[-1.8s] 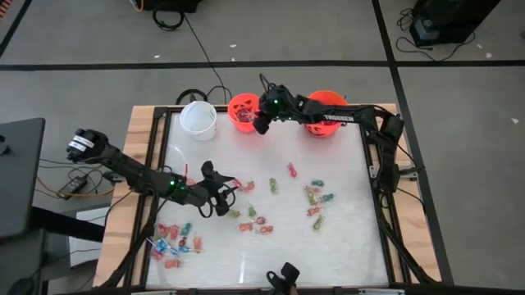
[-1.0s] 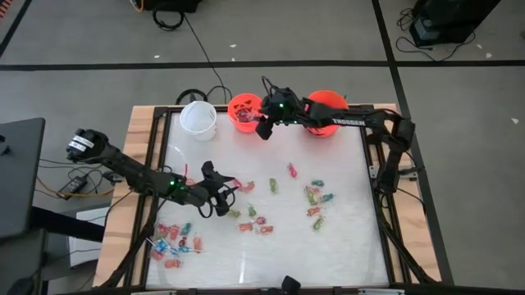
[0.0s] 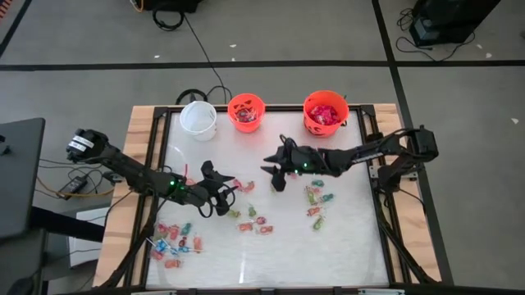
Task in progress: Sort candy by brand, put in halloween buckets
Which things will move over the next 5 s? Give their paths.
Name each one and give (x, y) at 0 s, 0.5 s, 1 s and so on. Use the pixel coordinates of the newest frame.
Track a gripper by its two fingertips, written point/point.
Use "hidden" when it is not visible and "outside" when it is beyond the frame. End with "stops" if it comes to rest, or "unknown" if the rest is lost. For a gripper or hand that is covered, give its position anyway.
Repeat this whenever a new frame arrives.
pink lollipop: (259, 220) (259, 220) (259, 220) (259, 220) (257, 215) (253, 208) (248, 189) (247, 162) (250, 123) (249, 115) (249, 116)
robot's right gripper: (261, 167)/(264, 160) (264, 192)/(266, 184) (264, 222)/(265, 213) (261, 223)/(262, 211) (260, 219)/(260, 213) (255, 212)/(255, 207) (250, 192)/(250, 187) (248, 165)/(249, 161) (249, 125)/(252, 121) (255, 107)/(260, 102) (247, 118)/(252, 110)

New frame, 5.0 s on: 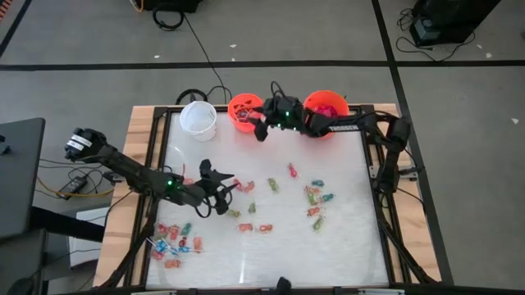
robot's left gripper: (234, 175)/(238, 184) (233, 176)/(237, 184) (220, 176)/(223, 183) (194, 203)/(197, 209) (196, 219)/(198, 226) (201, 227)/(202, 234) (215, 242)/(216, 249) (210, 238)/(212, 244) (204, 243)/(206, 249) (202, 238)/(203, 246) (194, 244)/(195, 252)
robot's right gripper: (247, 118)/(252, 110) (254, 135)/(259, 125) (253, 163)/(258, 151) (254, 163)/(257, 151) (255, 163)/(259, 152) (256, 169)/(261, 157) (261, 184)/(262, 171) (276, 200)/(276, 188) (277, 195)/(278, 183) stops

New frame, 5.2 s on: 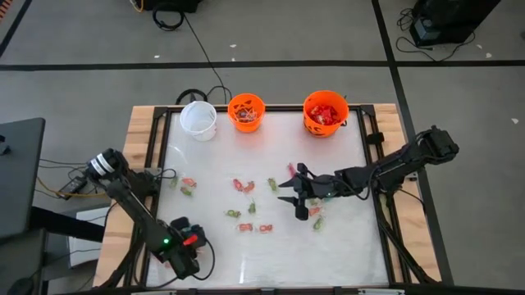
robot's left gripper: (193, 244)/(195, 251) (186, 249)/(187, 256) (195, 231)/(197, 238) (192, 233)/(194, 239) (193, 233)/(195, 240) (198, 235)/(198, 236) (211, 225)/(211, 225) (227, 197)/(227, 197) (227, 157)/(227, 157) (203, 114)/(204, 115) (243, 95)/(243, 95)
robot's right gripper: (278, 198)/(279, 187) (279, 202)/(279, 190) (279, 201)/(280, 190) (281, 203)/(282, 192) (284, 208)/(284, 197) (286, 210)/(286, 199) (291, 212)/(291, 201) (292, 214)/(292, 203) (291, 210)/(292, 199) (290, 201)/(291, 190) (288, 195)/(290, 184)

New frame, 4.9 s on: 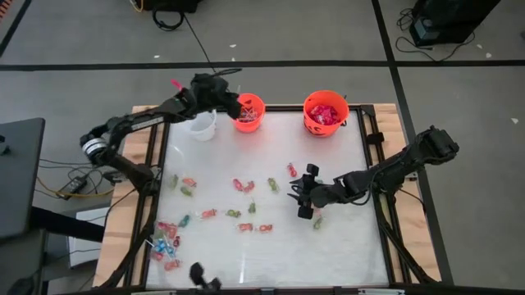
robot's left gripper: (238, 95)/(238, 95) (249, 97)/(251, 98) (236, 112)/(238, 115) (221, 160)/(223, 164) (201, 200)/(204, 204) (179, 218)/(182, 221) (181, 240)/(184, 243) (173, 240)/(179, 244) (176, 242)/(182, 247) (180, 243)/(183, 245) (203, 225)/(206, 228)
robot's right gripper: (288, 194)/(290, 184) (288, 194)/(290, 183) (291, 197)/(293, 186) (291, 201)/(293, 190) (291, 209)/(292, 197) (291, 214)/(291, 203) stops

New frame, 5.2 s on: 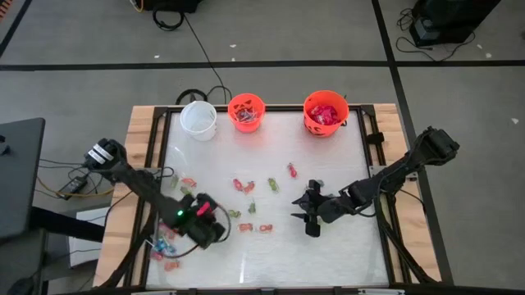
robot's left gripper: (212, 213)/(216, 216) (239, 169)/(241, 173) (253, 108)/(256, 111) (247, 91)/(252, 96) (249, 104)/(254, 110) (234, 159)/(238, 167) (217, 207)/(222, 214) (191, 231)/(197, 238) (170, 240)/(177, 246) (170, 248)/(178, 252) (167, 247)/(175, 250)
robot's right gripper: (291, 215)/(293, 203) (294, 215)/(296, 204) (294, 209)/(297, 199) (293, 206)/(296, 196) (293, 205)/(296, 195) (293, 206)/(296, 195) (288, 205)/(291, 194) (281, 201)/(283, 190) stops

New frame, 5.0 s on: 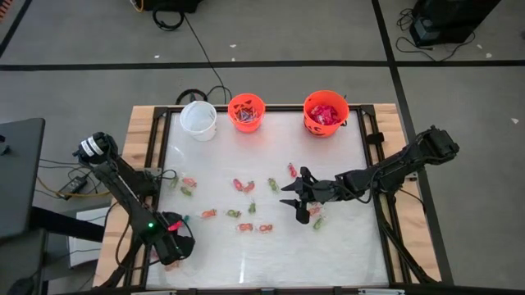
robot's left gripper: (167, 247)/(175, 250) (166, 249)/(174, 252) (166, 249)/(174, 253) (180, 246)/(186, 249) (183, 243)/(187, 245) (196, 204)/(200, 206) (220, 158)/(224, 160) (238, 109)/(242, 112) (237, 103)/(244, 107) (232, 134)/(237, 138) (226, 190)/(231, 195)

